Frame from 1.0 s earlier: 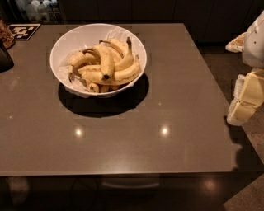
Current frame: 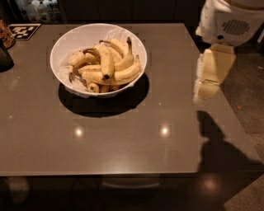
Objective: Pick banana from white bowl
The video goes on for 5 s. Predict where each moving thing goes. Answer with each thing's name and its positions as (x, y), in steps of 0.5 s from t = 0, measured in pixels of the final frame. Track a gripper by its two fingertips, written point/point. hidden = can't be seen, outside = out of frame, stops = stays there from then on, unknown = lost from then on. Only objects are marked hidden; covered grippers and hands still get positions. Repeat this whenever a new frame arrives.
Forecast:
robot gripper: (199, 102)/(197, 33) (188, 99)/(185, 31) (166, 91)/(168, 28) (145, 85)/(147, 25) (137, 81)/(139, 22) (117, 70)/(121, 19) (98, 59)/(103, 17) (93, 56)/(103, 22) (92, 58)/(109, 30) (94, 61)/(116, 37) (93, 59)/(118, 40)

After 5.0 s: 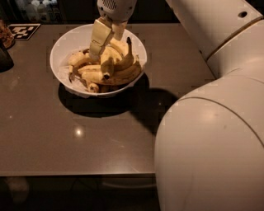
yellow banana: (104, 58) (104, 58) (104, 58) (104, 58) (103, 58) (101, 59) (100, 59) (103, 58) (106, 57) (114, 59) (125, 62)
robot gripper: (93, 59)/(118, 40) (90, 59)/(115, 42) (88, 63)/(112, 46) (89, 67)/(115, 53) (91, 67)/(113, 55) (93, 65)/(109, 54) (94, 63)/(105, 54) (97, 61)/(107, 51) (100, 60)/(110, 49) (108, 62)/(118, 52) (118, 66)/(128, 55)

